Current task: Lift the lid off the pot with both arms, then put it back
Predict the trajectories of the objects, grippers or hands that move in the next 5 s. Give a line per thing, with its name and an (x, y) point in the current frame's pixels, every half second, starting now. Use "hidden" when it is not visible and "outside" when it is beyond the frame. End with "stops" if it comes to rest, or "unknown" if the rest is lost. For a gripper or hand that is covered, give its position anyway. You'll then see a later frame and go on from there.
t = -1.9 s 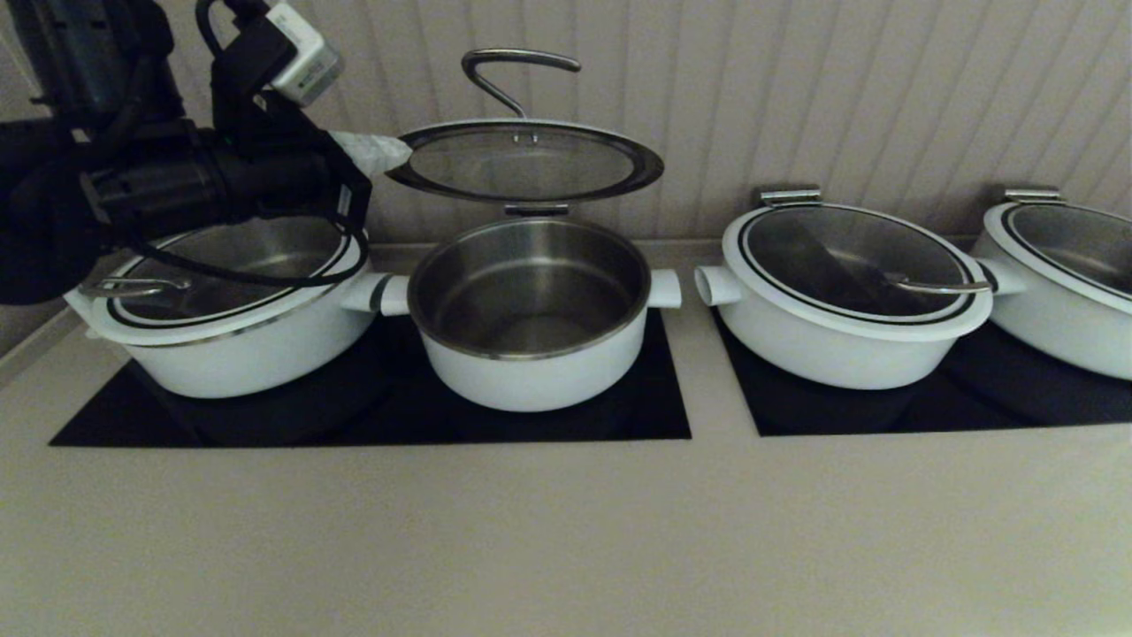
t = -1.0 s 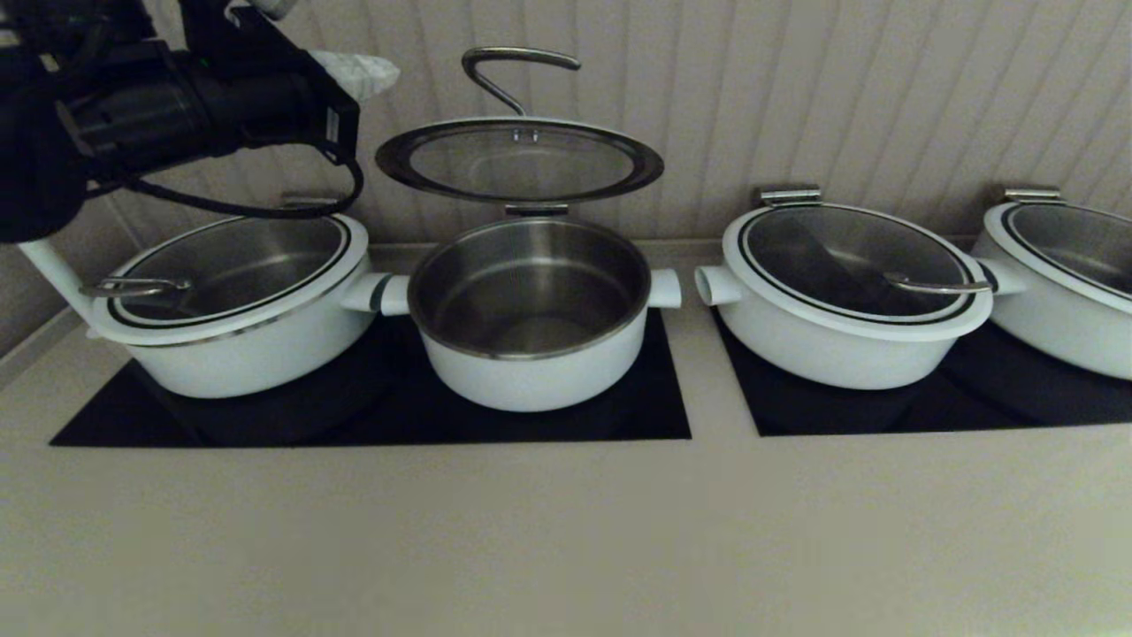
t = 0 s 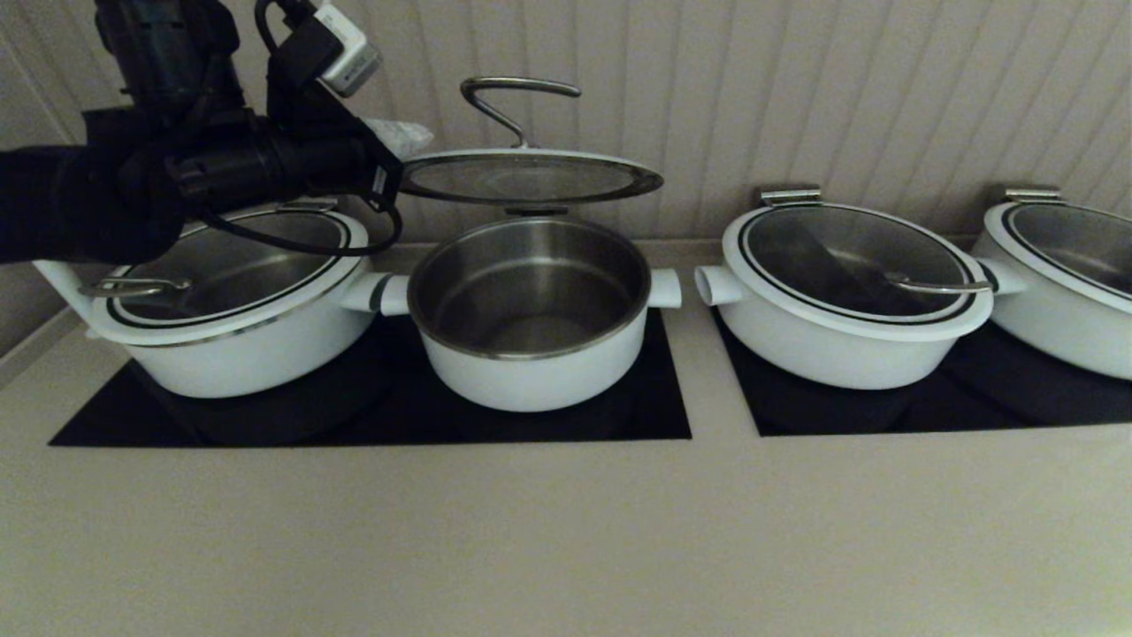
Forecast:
glass pot lid with metal handle: (525, 170) (525, 176) (526, 181) (527, 191) (529, 204) (529, 215) (527, 230) (526, 243) (525, 251) (525, 258) (527, 269)
robot's left gripper: (401, 137) (396, 158) (393, 167) (393, 175) (397, 199) (401, 213) (404, 234) (402, 258) (403, 266) (412, 264) (421, 288)

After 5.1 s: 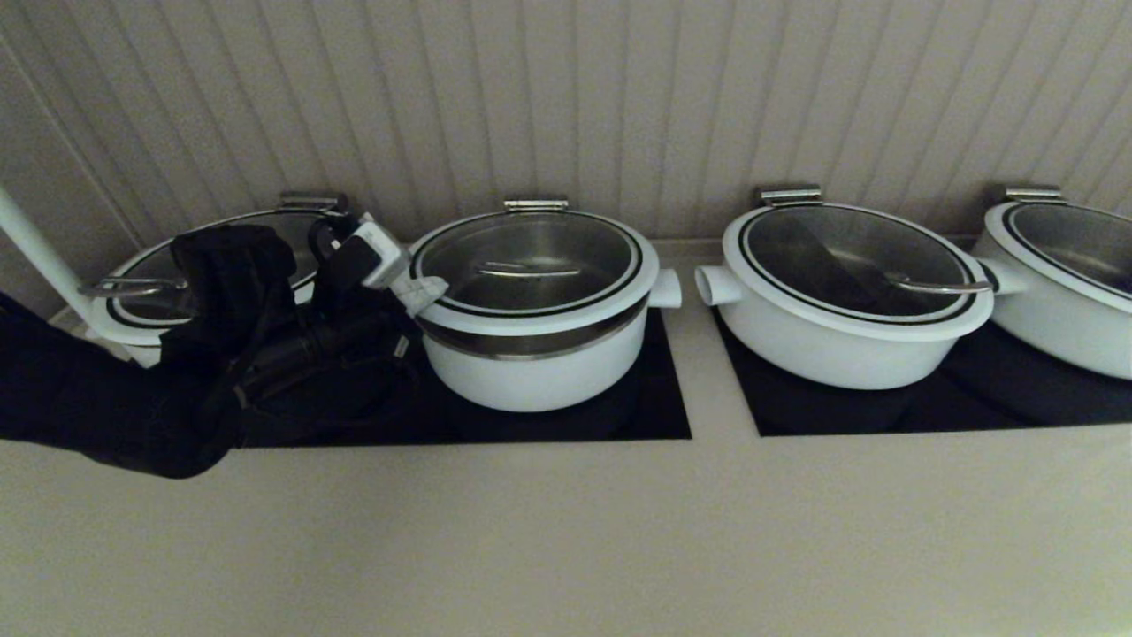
robot's left gripper: (422, 291) (428, 300) (431, 314) (428, 322) (409, 323) (353, 321) (230, 306) (107, 440) outside outside outside

